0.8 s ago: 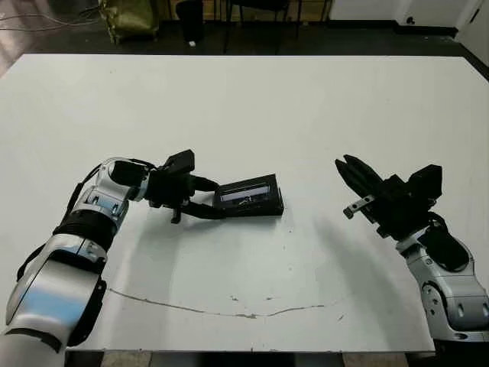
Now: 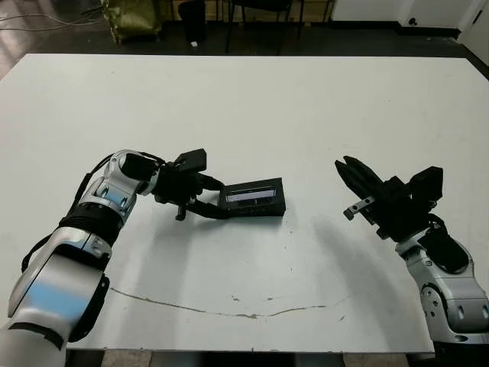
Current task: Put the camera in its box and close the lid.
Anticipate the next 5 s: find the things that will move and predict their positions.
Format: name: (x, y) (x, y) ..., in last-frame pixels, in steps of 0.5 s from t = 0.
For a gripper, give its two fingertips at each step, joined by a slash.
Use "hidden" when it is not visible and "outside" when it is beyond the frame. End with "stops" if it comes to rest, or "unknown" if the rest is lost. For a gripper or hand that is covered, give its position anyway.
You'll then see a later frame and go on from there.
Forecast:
left gripper: (225, 186)/(231, 216) (224, 186)/(229, 216) (226, 186)/(232, 219) (227, 186)/(235, 221) (235, 185)/(244, 229) (243, 182)/(251, 238) (242, 172)/(250, 224) (230, 140)/(252, 185) (239, 139)/(261, 160) (258, 166)/(268, 170) (262, 181)/(269, 183)

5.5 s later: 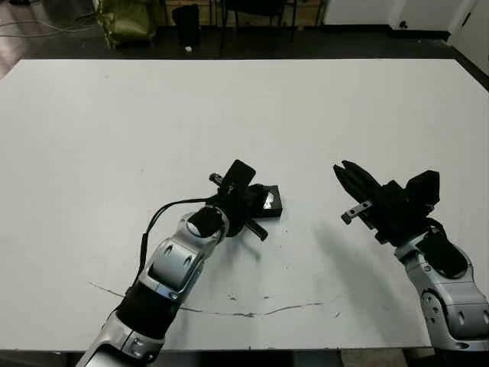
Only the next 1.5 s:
left gripper: (263, 186)/(268, 190) (244, 184)/(249, 187) (180, 136)/(186, 138) (128, 130)/(136, 130)
right gripper: (334, 165)/(342, 161) (334, 167)/(342, 162) (340, 161)/(348, 157) (353, 143)/(363, 140)

